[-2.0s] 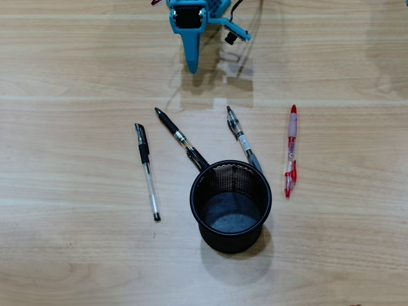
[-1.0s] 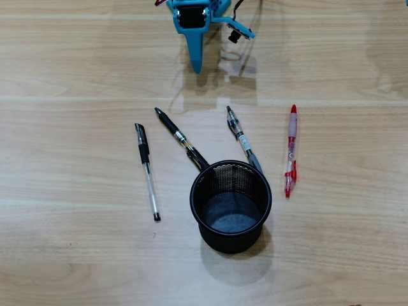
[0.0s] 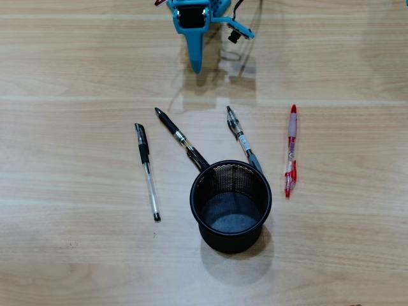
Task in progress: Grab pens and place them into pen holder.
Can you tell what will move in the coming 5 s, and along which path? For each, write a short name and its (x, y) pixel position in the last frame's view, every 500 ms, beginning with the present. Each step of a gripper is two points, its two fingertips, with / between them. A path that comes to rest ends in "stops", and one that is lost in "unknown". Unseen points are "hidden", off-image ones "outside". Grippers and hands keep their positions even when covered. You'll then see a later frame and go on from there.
clear pen with black cap: (147, 172) (147, 172) (147, 172) (147, 172) (147, 172) (147, 172) (147, 172) (147, 172) (147, 172) (154, 171) (135, 156)
blue robot gripper: (197, 74)/(198, 72) (190, 43)/(193, 41) (200, 61)/(205, 61) (196, 97)/(201, 96) (150, 112)/(158, 111) (130, 128)/(144, 126) (126, 144)/(149, 140) (122, 159)/(155, 155) (127, 166)/(157, 161) (146, 163)/(156, 160) (129, 143)/(140, 141)

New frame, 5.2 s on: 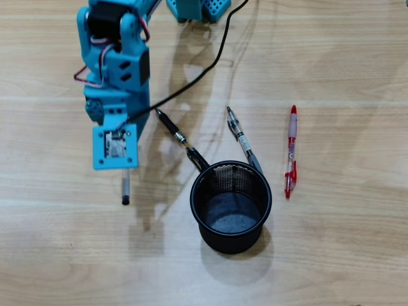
clear pen with black cap: (127, 150) (119, 91) (184, 58) (237, 54) (242, 85) (251, 130) (247, 167) (244, 204) stops
blue robot gripper: (122, 135)/(134, 134) (112, 81)/(127, 82) (168, 66)/(185, 67) (217, 70)/(235, 73) (229, 102)/(245, 102) (235, 145)/(253, 142) (224, 168)/(246, 164) (213, 192)/(239, 186) (213, 156)/(229, 154) (213, 113)/(220, 114) (204, 99)/(210, 99)

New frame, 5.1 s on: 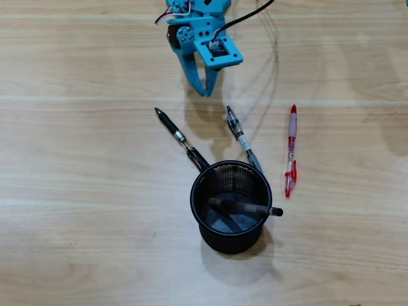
black retractable pen: (184, 143) (184, 143) (184, 143) (184, 143) (184, 143) (184, 143) (184, 143) (185, 142) (178, 142) (178, 104) (202, 62)
blue robot gripper: (203, 96)/(208, 96) (192, 98)/(198, 98) (183, 100)/(189, 100) (177, 108)/(188, 104) (171, 130)/(195, 117) (166, 138)/(190, 125) (166, 141)/(187, 130) (173, 140)/(186, 132) (170, 137)/(178, 132) (163, 103)/(177, 100) (187, 77)/(205, 75)

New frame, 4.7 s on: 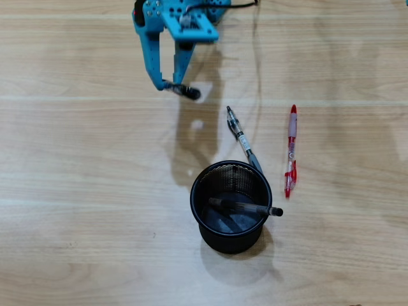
black retractable pen: (178, 89) (217, 45) (235, 113) (238, 174) (238, 216) stops
blue robot gripper: (160, 90)/(177, 87) (205, 68)/(224, 68) (223, 138)/(241, 136) (226, 184)/(244, 181) (214, 177)/(238, 173) (231, 129)/(238, 129) (232, 97)/(238, 98) (233, 83)/(240, 83) (236, 98)/(243, 97) (240, 126)/(247, 124) (236, 146)/(251, 138)

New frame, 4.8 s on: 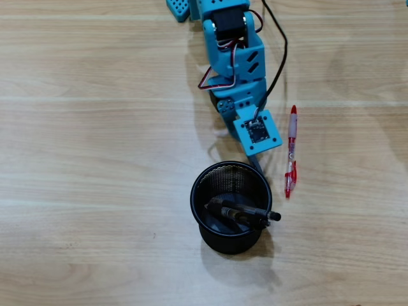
pen with grey grip: (246, 145) (246, 145) (246, 145) (248, 145) (247, 141) (244, 134) (237, 71) (241, 44) (250, 95) (248, 166) (230, 208)
blue robot gripper: (240, 141)/(249, 136) (231, 154)/(254, 141) (239, 149)/(263, 138) (242, 151)/(256, 144) (239, 145)/(251, 140) (233, 135)/(246, 132) (227, 78)/(243, 76) (230, 57)/(247, 56) (240, 107)/(257, 105) (239, 176)/(255, 173) (225, 205)/(249, 200)

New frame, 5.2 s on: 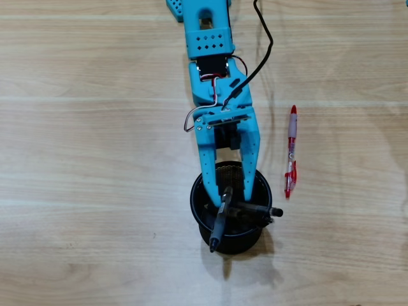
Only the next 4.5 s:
blue robot gripper: (218, 206)/(247, 200) (239, 147)/(258, 144) (260, 89)/(269, 88) (273, 70)/(278, 69) (295, 82)/(300, 80) (313, 110)/(322, 107) (298, 125)/(316, 119) (283, 140)/(309, 131) (286, 147)/(310, 138) (290, 153)/(311, 145)

